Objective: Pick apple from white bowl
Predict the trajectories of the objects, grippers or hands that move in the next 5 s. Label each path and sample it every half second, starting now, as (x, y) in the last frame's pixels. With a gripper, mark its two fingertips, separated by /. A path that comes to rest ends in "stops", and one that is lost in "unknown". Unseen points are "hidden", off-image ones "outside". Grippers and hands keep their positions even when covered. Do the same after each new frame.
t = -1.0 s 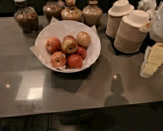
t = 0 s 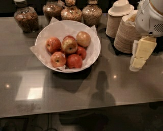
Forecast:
robot gripper with yellow fingers: (133, 70)/(125, 23) (128, 68)/(121, 23) (111, 63)/(104, 20) (96, 59)/(88, 19) (87, 57)/(79, 24) (80, 56)/(72, 27) (76, 54)/(68, 28) (74, 53)/(66, 29) (72, 54)/(64, 30) (71, 56)/(63, 35) (70, 57)/(63, 38)

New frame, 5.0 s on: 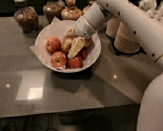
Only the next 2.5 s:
yellow-red apple: (70, 46) (70, 45) (70, 45) (70, 43) (70, 39) (71, 34)
robot gripper with yellow fingers: (70, 57)/(63, 38) (69, 56)/(63, 39) (69, 55)/(64, 39) (68, 53)/(64, 38) (68, 50)/(63, 33) (67, 47)/(62, 27)

